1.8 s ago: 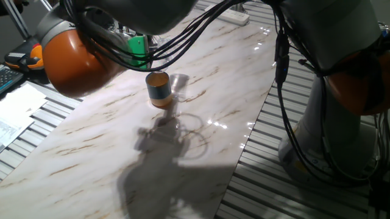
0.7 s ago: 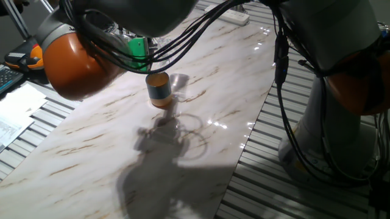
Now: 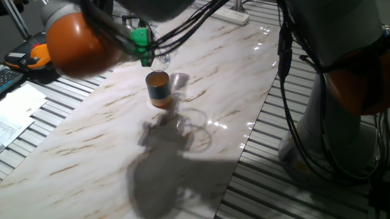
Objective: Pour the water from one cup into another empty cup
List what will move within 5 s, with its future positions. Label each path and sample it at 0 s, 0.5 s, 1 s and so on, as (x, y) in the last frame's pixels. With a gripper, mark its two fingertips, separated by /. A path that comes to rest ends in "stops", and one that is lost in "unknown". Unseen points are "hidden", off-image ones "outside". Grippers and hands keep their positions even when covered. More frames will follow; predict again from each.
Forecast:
clear glass mug: (161, 57) (163, 53) (166, 51) (170, 49) (173, 49) (176, 51) (180, 55) (181, 58) (182, 61) (182, 64) (181, 65)
gripper: (156, 45)/(156, 43) (159, 40)/(159, 39) (163, 37)/(164, 35) (171, 36)/(171, 35) (175, 35)/(175, 34) (180, 36)/(181, 35) (184, 38)/(184, 38) (186, 42)/(186, 42) (186, 43)/(187, 43) (187, 46)/(187, 46) (186, 48)/(186, 48)

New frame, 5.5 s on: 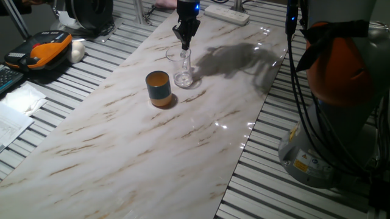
gripper: (185, 49)/(186, 49) (185, 50)/(186, 49) (185, 50)/(185, 50) (184, 51)/(185, 51) (184, 51)/(185, 51) (183, 52)/(185, 52) (181, 51)/(186, 49) (176, 44)/(184, 41) (172, 36)/(174, 35) (163, 35)/(163, 35) (157, 39)/(157, 39)

